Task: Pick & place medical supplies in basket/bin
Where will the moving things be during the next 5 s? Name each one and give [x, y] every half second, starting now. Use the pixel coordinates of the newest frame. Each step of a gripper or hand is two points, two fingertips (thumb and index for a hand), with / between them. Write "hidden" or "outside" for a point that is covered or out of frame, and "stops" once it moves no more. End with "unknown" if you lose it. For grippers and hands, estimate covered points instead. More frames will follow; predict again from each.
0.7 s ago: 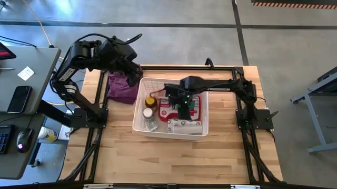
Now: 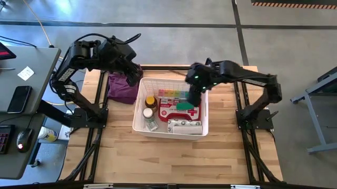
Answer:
robot's left gripper: [138, 67]/[141, 71] [139, 69]/[143, 73] [135, 77]/[139, 81] [129, 90]/[133, 93] [121, 104]/[124, 109] [132, 114]/[134, 119] [132, 114]/[134, 119] [127, 102]/[128, 104] [120, 92]/[120, 92] [120, 95]/[120, 95] [131, 105]/[131, 105]
robot's right gripper: [187, 96]/[189, 92] [202, 85]/[205, 80] [206, 93]/[210, 89] [210, 108]/[214, 105] [217, 110]/[220, 107] [217, 113]/[220, 110] [218, 115]/[221, 112] [224, 98]/[225, 97] [230, 86]/[230, 86] [229, 89]/[229, 89] [217, 101]/[217, 101]

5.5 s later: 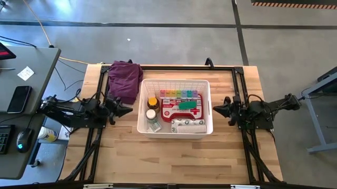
human hand: outside outside outside outside outside [0, 169]/[2, 157] [9, 143]/[18, 129] [12, 140]/[19, 128] stops

